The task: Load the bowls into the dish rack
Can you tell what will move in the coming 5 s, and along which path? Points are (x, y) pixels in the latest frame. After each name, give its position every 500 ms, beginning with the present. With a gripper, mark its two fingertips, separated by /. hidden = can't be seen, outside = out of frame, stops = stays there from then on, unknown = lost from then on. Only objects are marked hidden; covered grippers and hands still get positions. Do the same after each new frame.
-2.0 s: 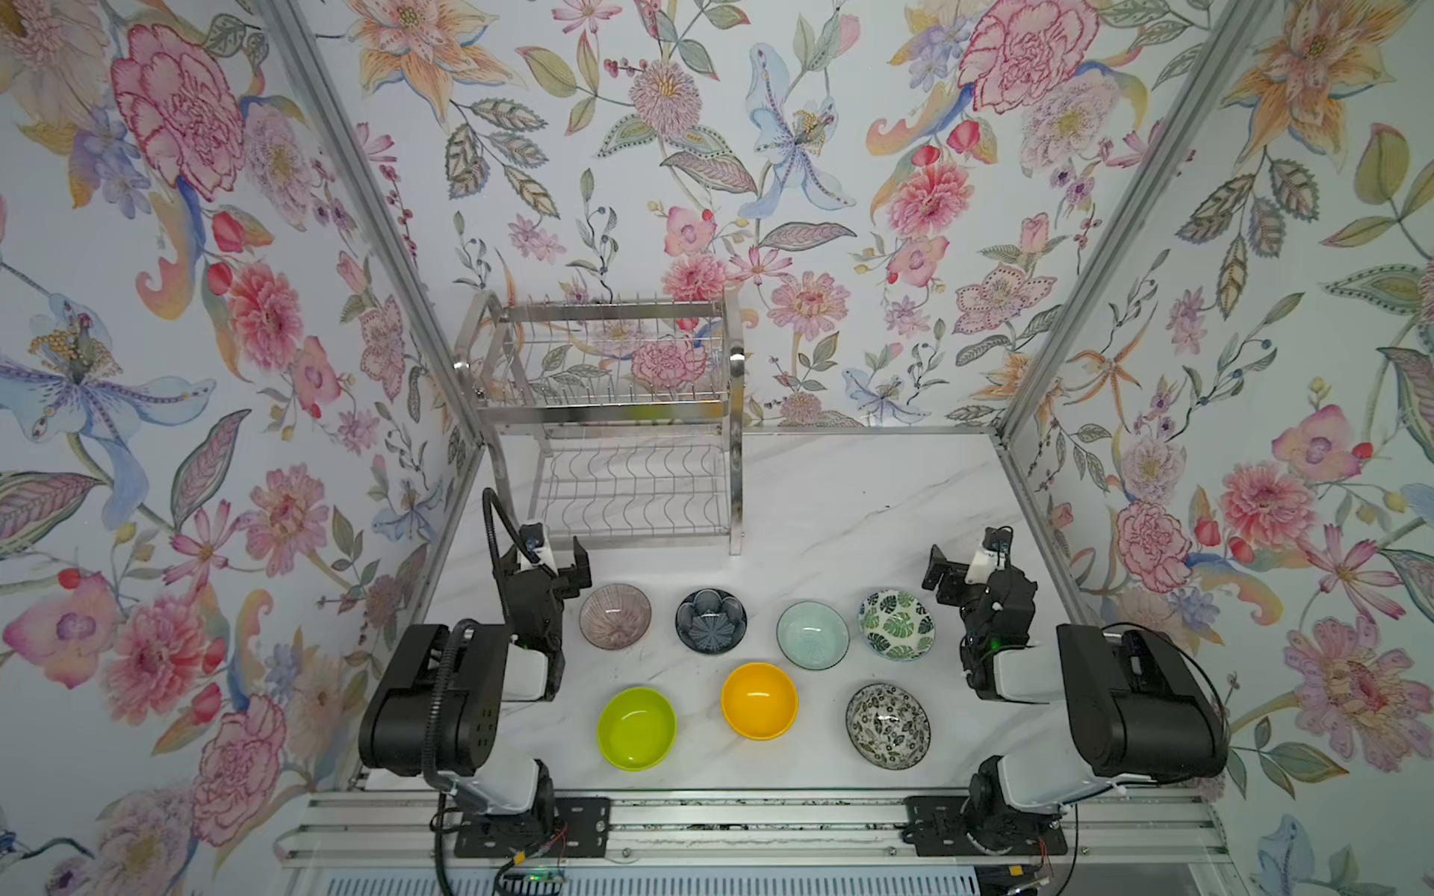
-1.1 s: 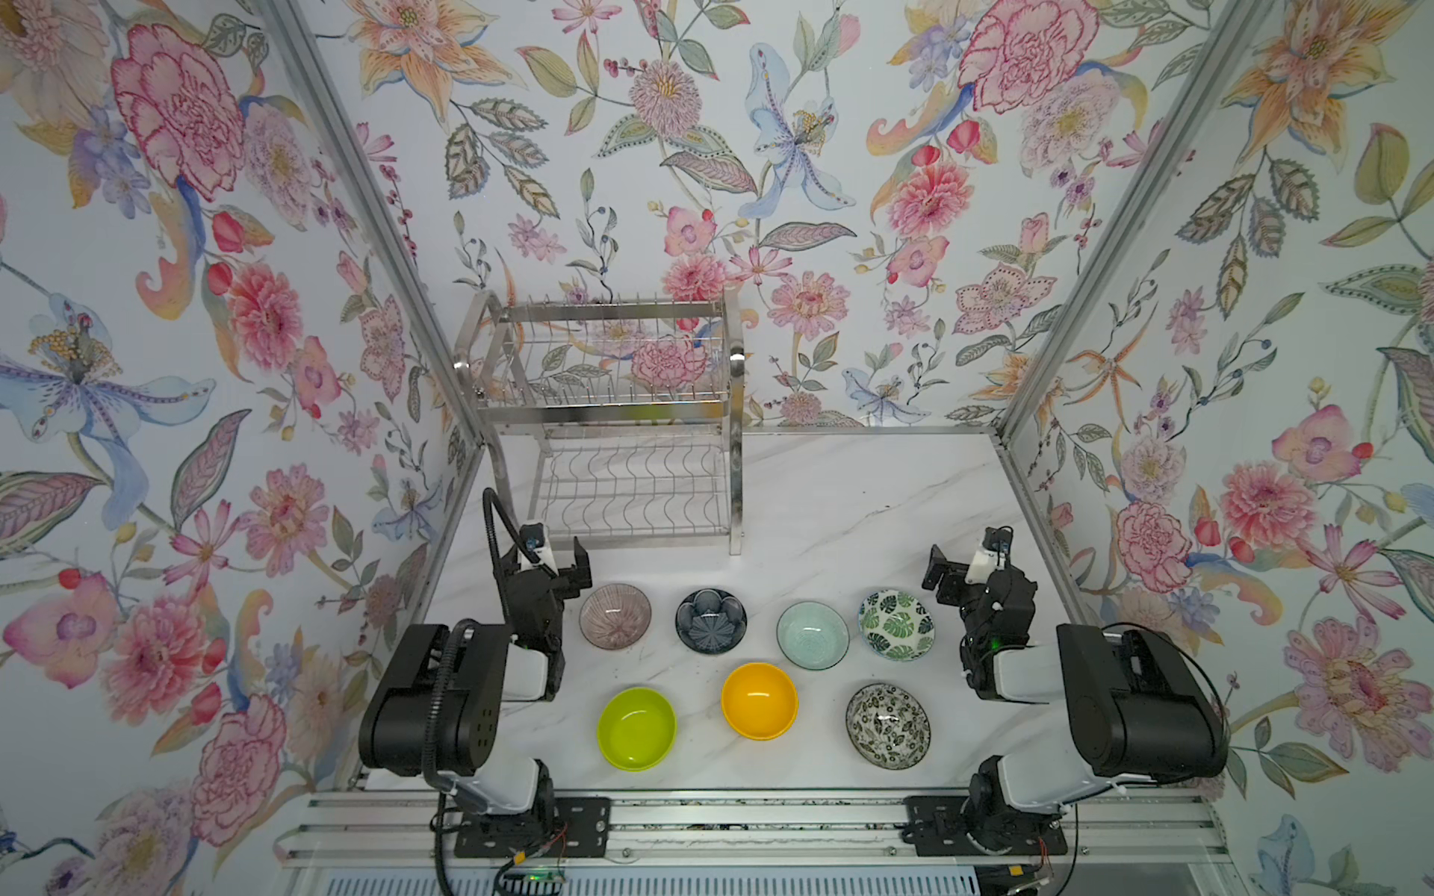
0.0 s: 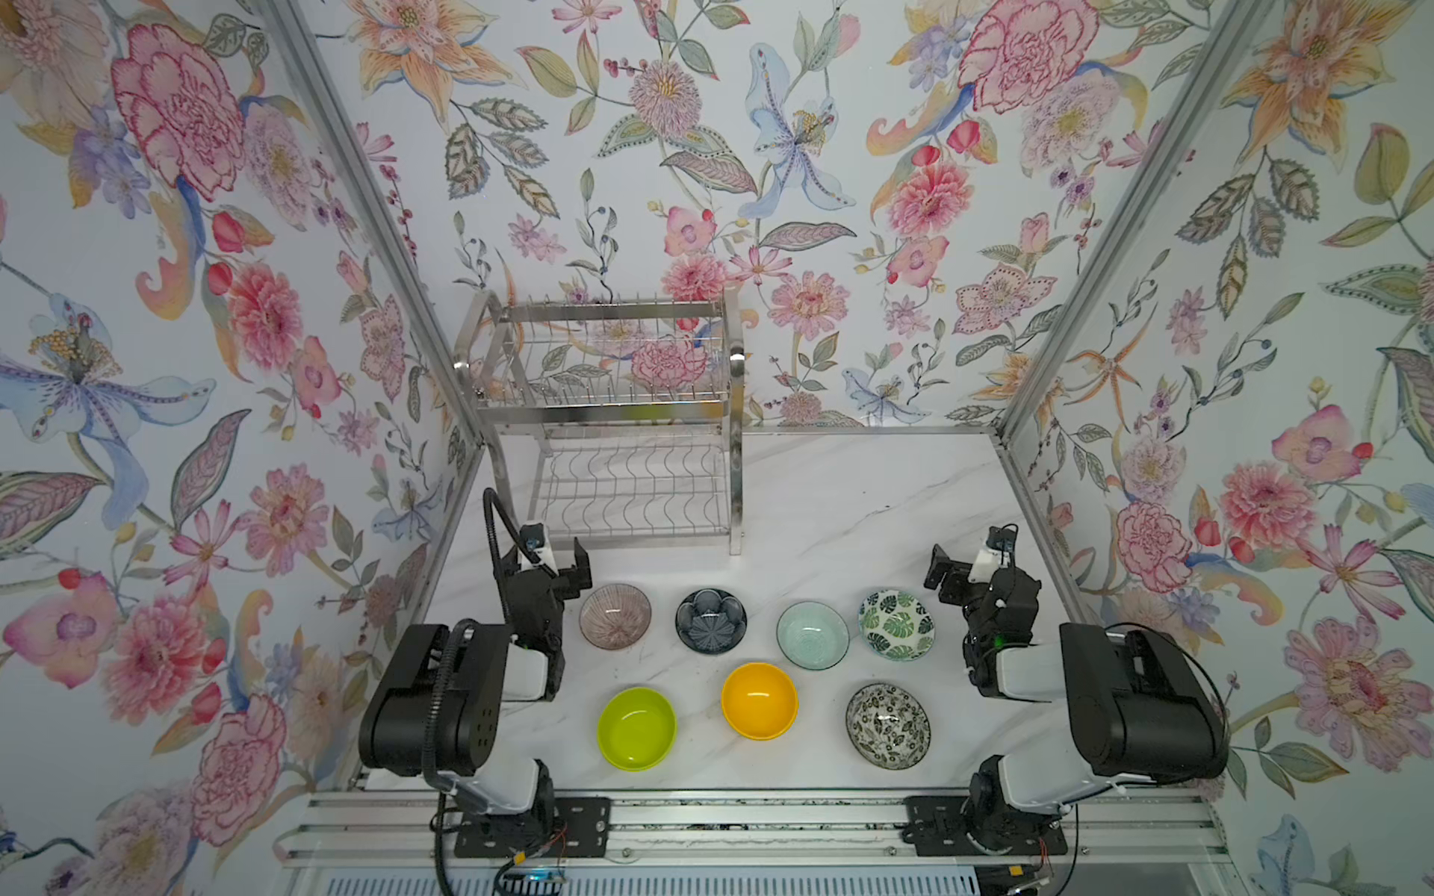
robot's left gripper: (517, 547)/(575, 541) (517, 547)/(575, 541) (514, 547)/(572, 540) (502, 543)/(562, 531) (497, 533)/(556, 514) (456, 552)/(510, 521) (475, 551)/(526, 521) (500, 544)/(553, 522) stops
robot's right gripper: (937, 549)/(991, 558) (937, 549)/(991, 558) (940, 545)/(995, 557) (949, 541)/(1006, 555) (976, 536)/(1033, 560) (956, 512)/(1007, 534) (827, 496)/(861, 488) (755, 492)/(773, 478) (729, 493)/(740, 483) (727, 487)/(732, 482) (724, 488)/(726, 485)

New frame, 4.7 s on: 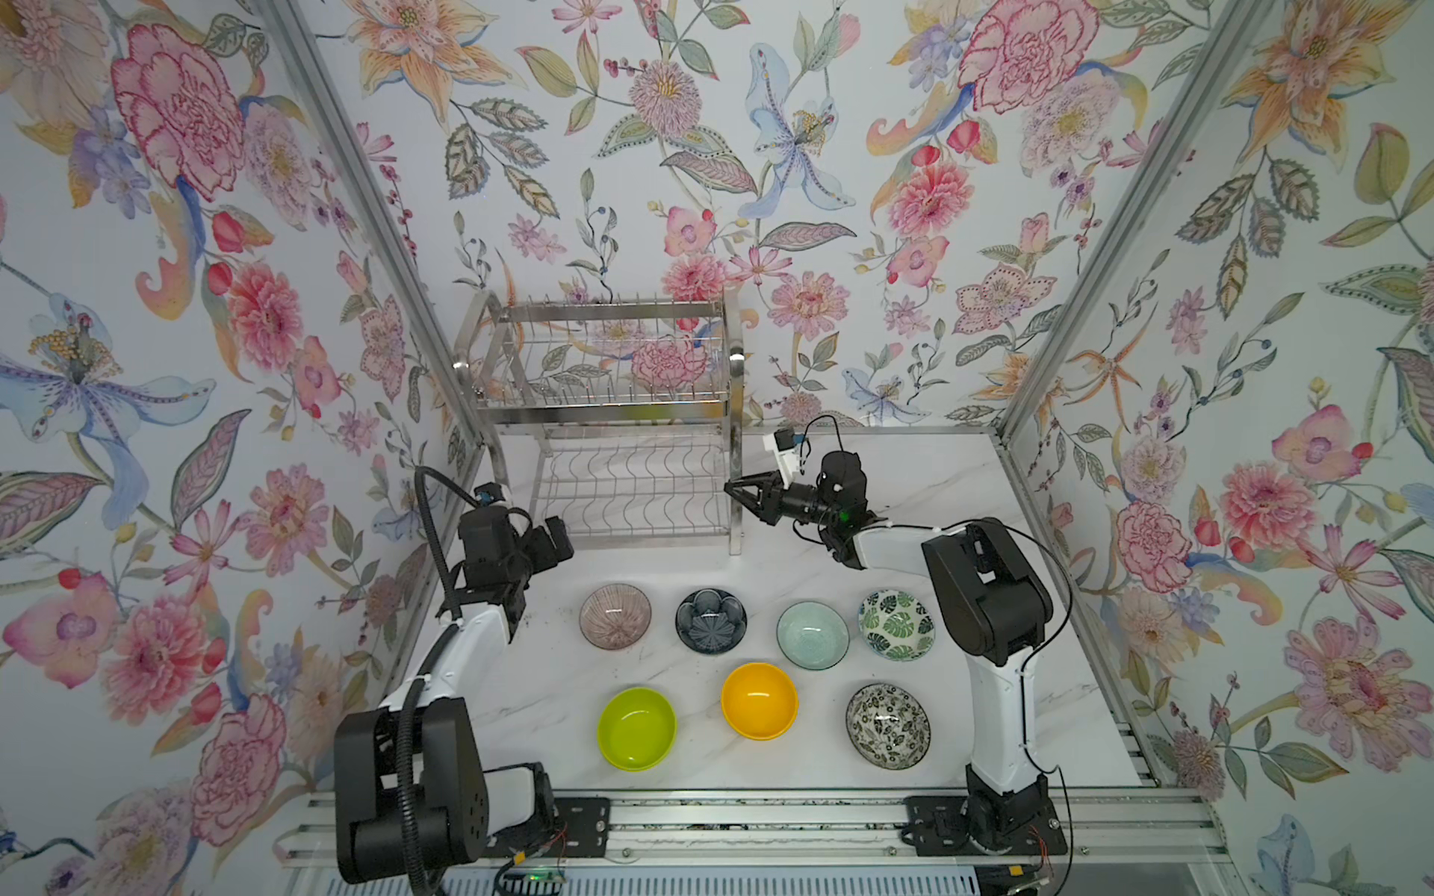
steel two-tier dish rack: (609, 421) (609, 421) (622, 421) (659, 420) (708, 419) (725, 419) stops
robot's left gripper: (510, 542)/(563, 524) (512, 543)/(564, 525) (515, 542)/(568, 525) (515, 542)/(568, 524) (516, 542)/(569, 525) (519, 542)/(571, 525) (522, 541)/(574, 525) (528, 538)/(582, 526) (538, 533)/(593, 521) (543, 524)/(601, 514) (561, 564)/(616, 556)
robot's right gripper: (725, 487)/(728, 484) (724, 487)/(726, 485) (736, 487)/(737, 485) (772, 485)/(773, 483) (815, 485)/(817, 484) (829, 492)/(830, 490) (848, 477)/(863, 468) (874, 479)/(900, 476) (910, 477)/(942, 488) (873, 510)/(911, 516) (774, 572)/(807, 555)

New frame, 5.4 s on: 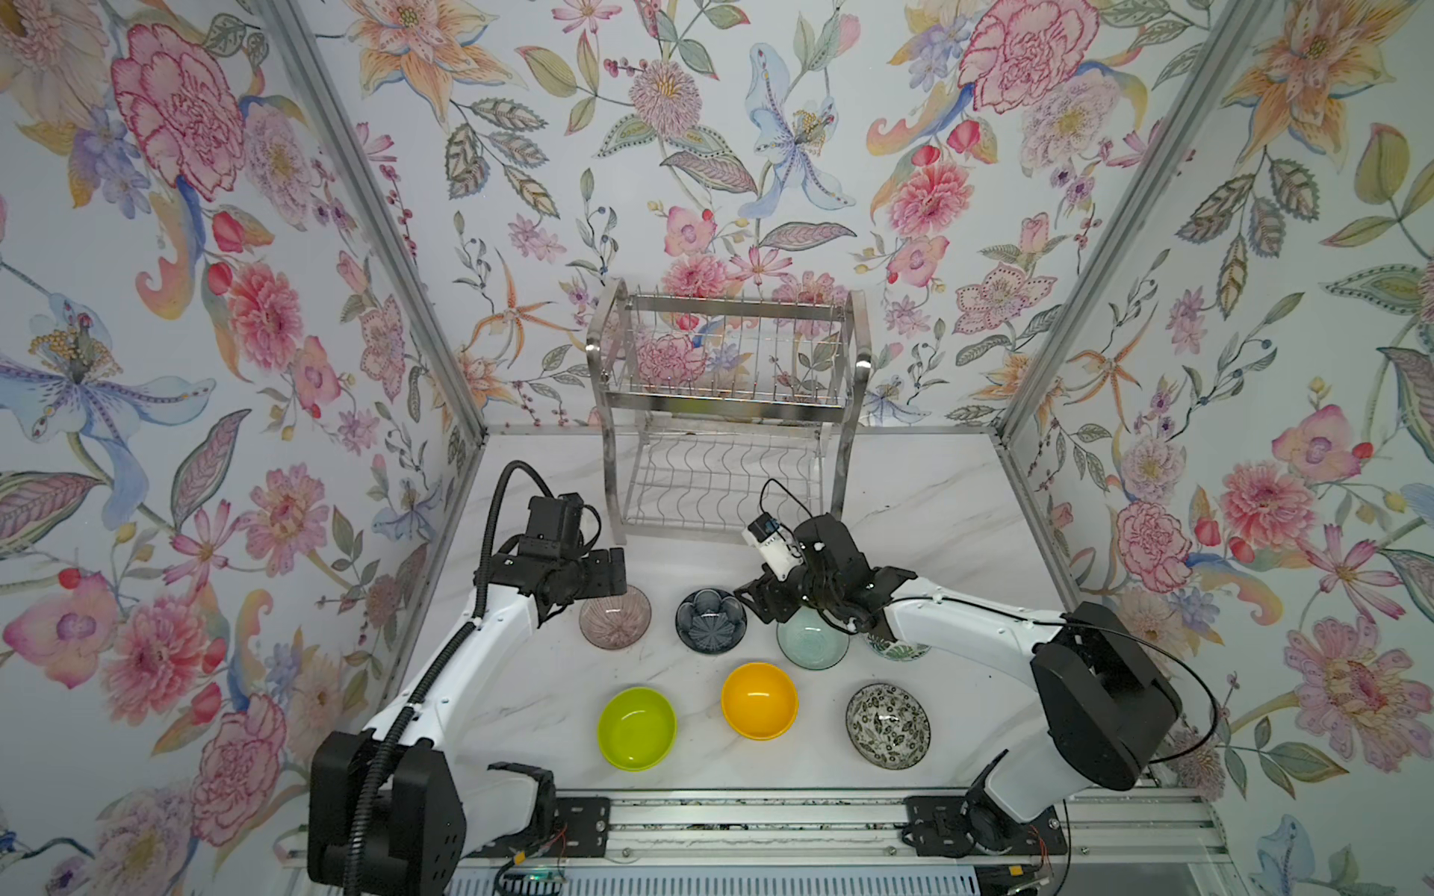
dark blue patterned bowl: (710, 620) (710, 620) (710, 620) (710, 620) (710, 620) (710, 620) (710, 617) (712, 604) (718, 581) (725, 569) (726, 567)
robot's left gripper: (570, 575)/(624, 570) (572, 582)/(626, 579) (571, 579)/(624, 573) (554, 572)/(609, 562) (545, 571)/(601, 559) (543, 568)/(599, 555) (543, 568)/(599, 555) (545, 569)/(603, 557) (558, 531)/(615, 531) (569, 499)/(616, 506) (579, 480)/(618, 489)
robot's right gripper: (737, 593)/(763, 570) (715, 624)/(730, 588) (710, 658)/(714, 618) (699, 666)/(700, 638) (697, 665)/(699, 645) (697, 659)/(699, 647) (701, 656)/(701, 651) (705, 640)/(706, 637) (707, 615)/(707, 612) (714, 599)/(714, 597) (715, 598)/(716, 596)

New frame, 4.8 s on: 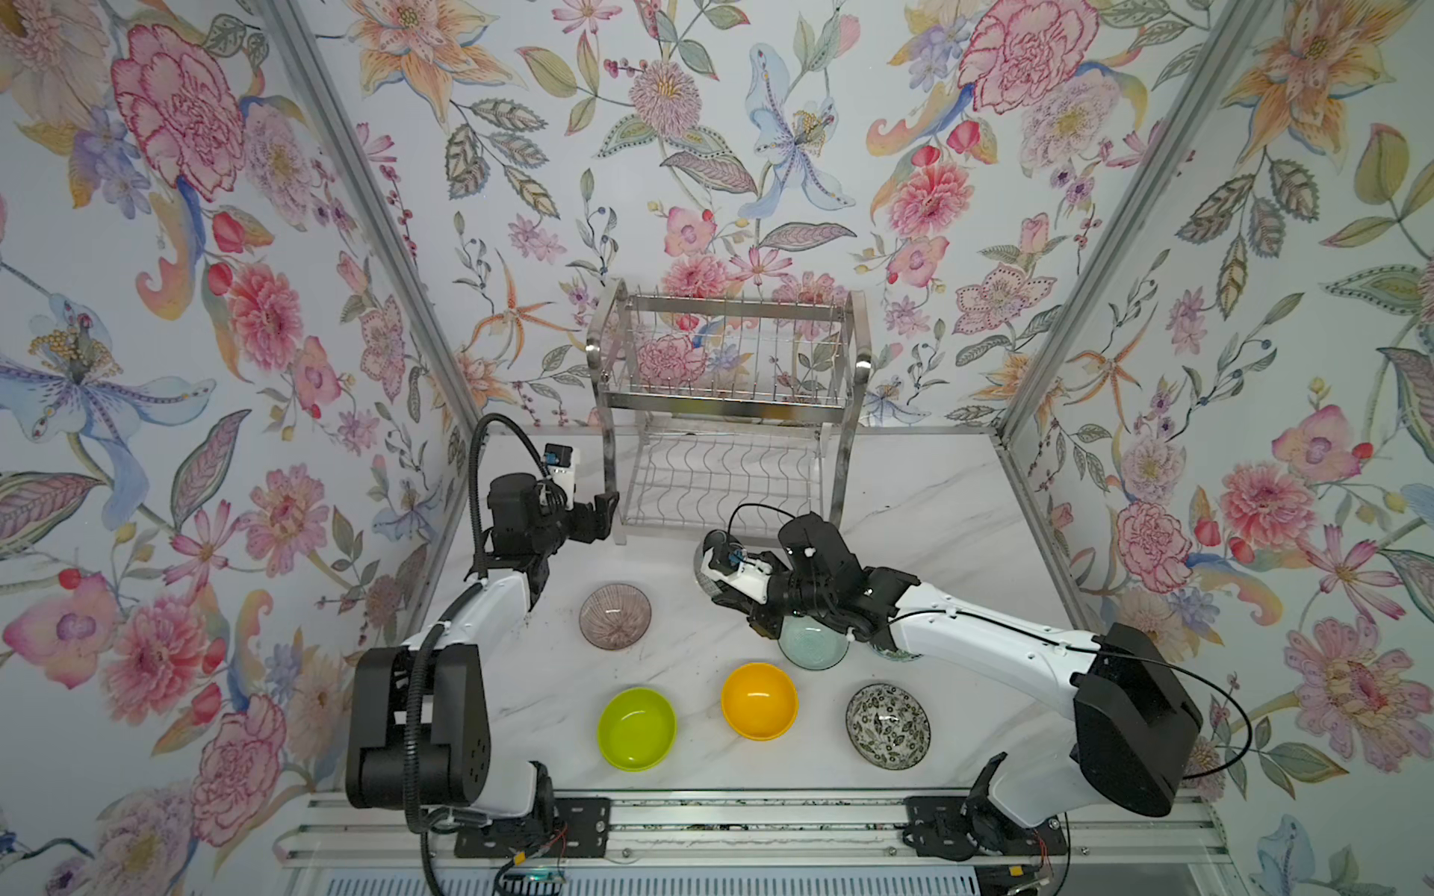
dark blue patterned bowl: (726, 567) (726, 567) (728, 567) (730, 563) (732, 560) (739, 551) (737, 524) (733, 511) (719, 488) (697, 470) (686, 463)
robot's left gripper: (574, 487)/(617, 495) (583, 475)/(618, 482) (598, 471)/(625, 477) (612, 476)/(632, 480) (625, 485)/(641, 487) (628, 494)/(645, 497) (598, 492)/(643, 492) (583, 503)/(640, 507) (581, 508)/(638, 512) (585, 507)/(641, 512) (593, 511)/(646, 515)
robot's right gripper: (715, 598)/(715, 596) (716, 599)/(717, 596) (719, 597)/(720, 595) (720, 593)/(721, 591) (720, 590)/(721, 588) (727, 584)/(728, 581) (720, 546)/(722, 545) (715, 524)/(717, 523) (705, 489)/(707, 489) (691, 464)/(692, 464) (689, 452)/(689, 453)

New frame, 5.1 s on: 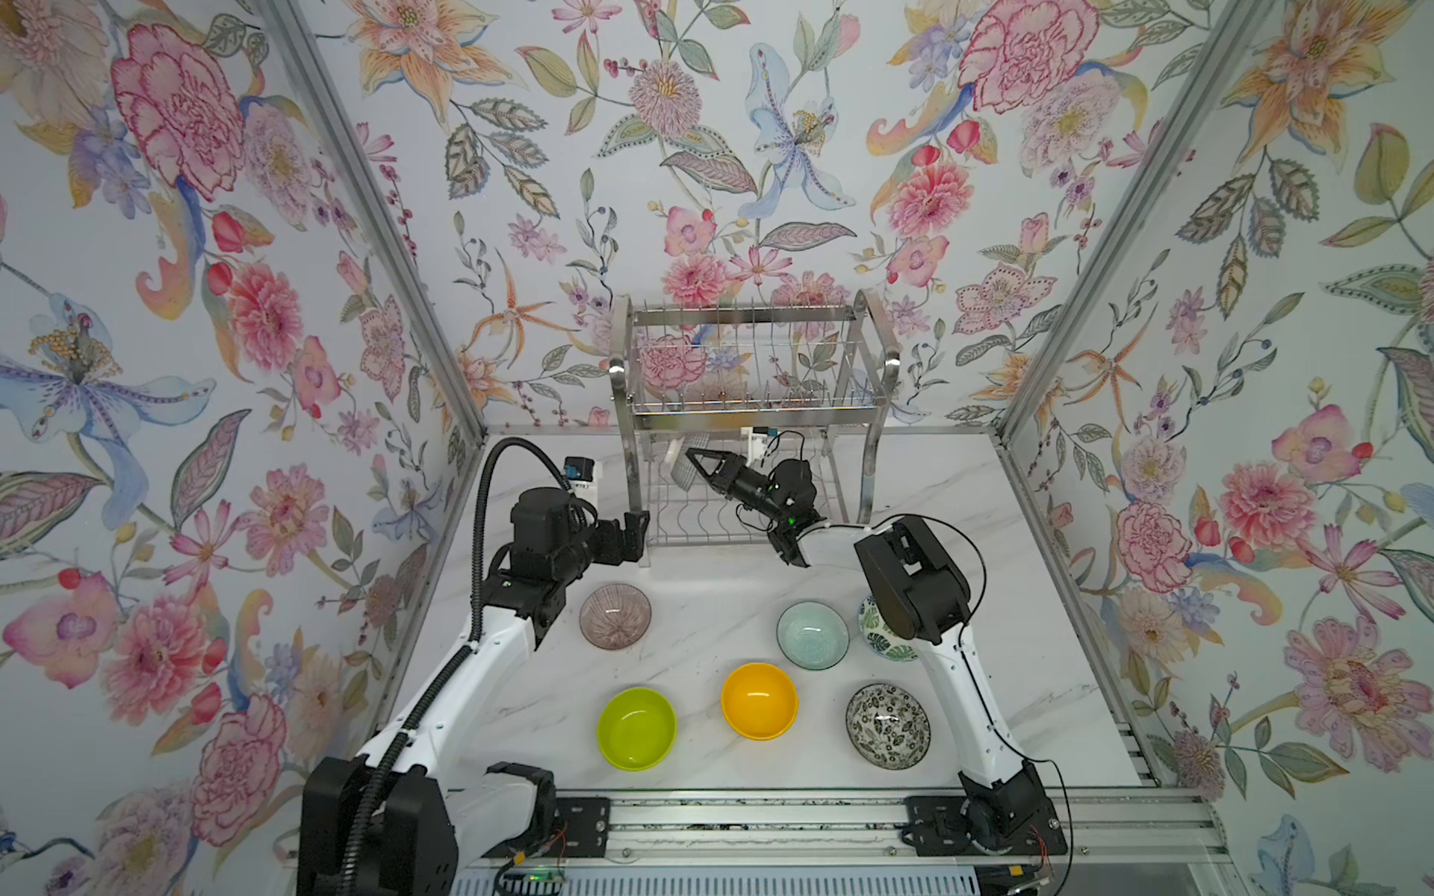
robot's right gripper: (687, 451)/(688, 452) (680, 443)/(680, 444) (671, 435)/(672, 436) (666, 440)/(666, 440) (667, 442)/(667, 443) (665, 440)/(667, 443) (665, 436)/(669, 442) (675, 443)/(681, 452) (688, 449)/(695, 458) (702, 455)/(709, 463) (711, 483)/(719, 491)

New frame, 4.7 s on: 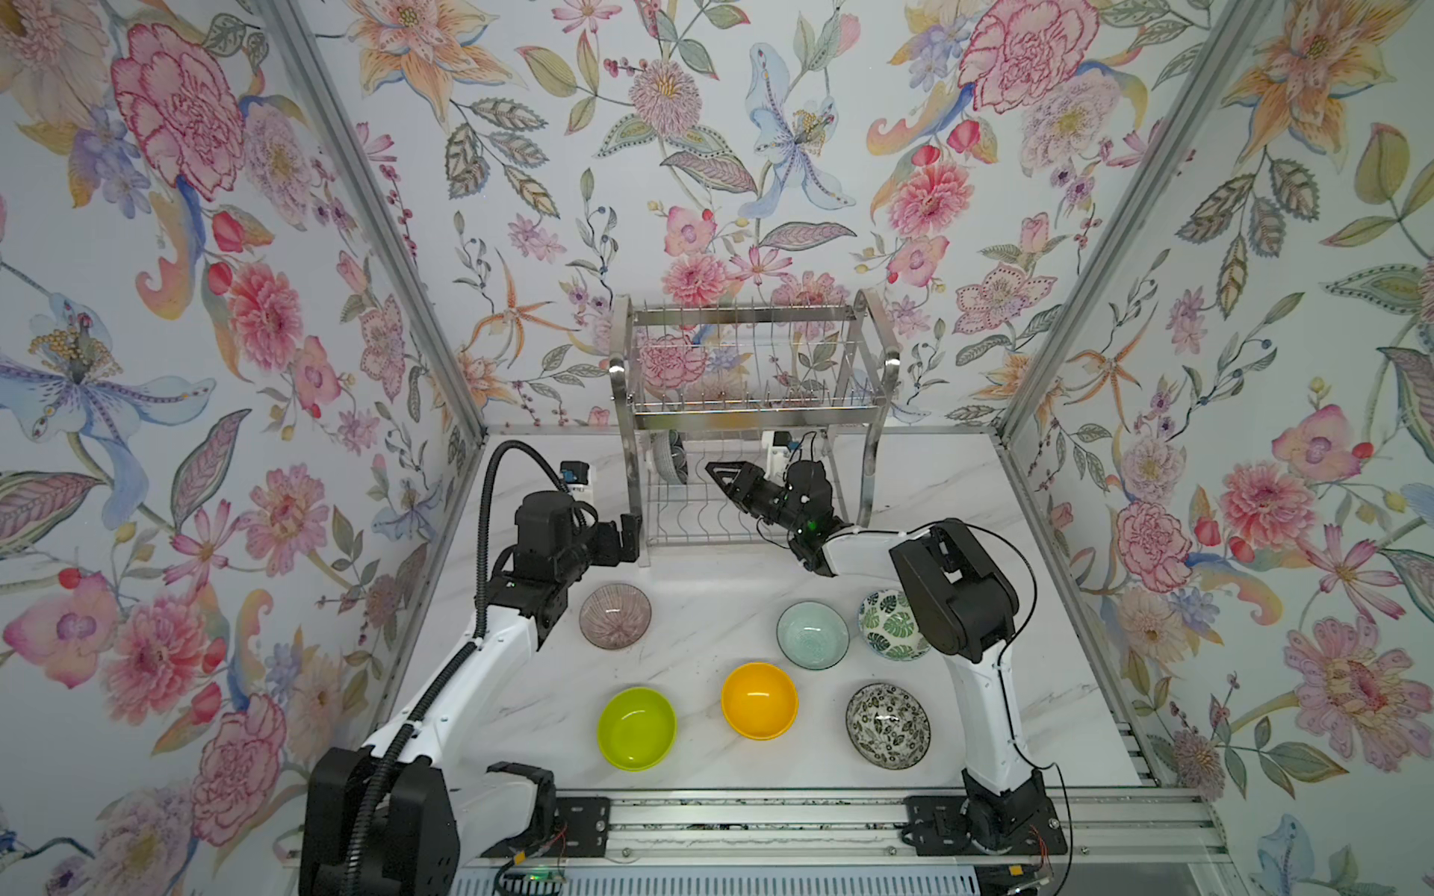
robot's right gripper: (707, 466)/(715, 474) (709, 493)/(719, 499) (708, 522)/(723, 523) (728, 547)/(748, 542) (757, 581)/(778, 573) (766, 614)/(786, 603) (769, 638)/(787, 627) (778, 648)/(791, 641) (784, 640)/(789, 638) (783, 630)/(785, 629) (783, 631)/(792, 624)

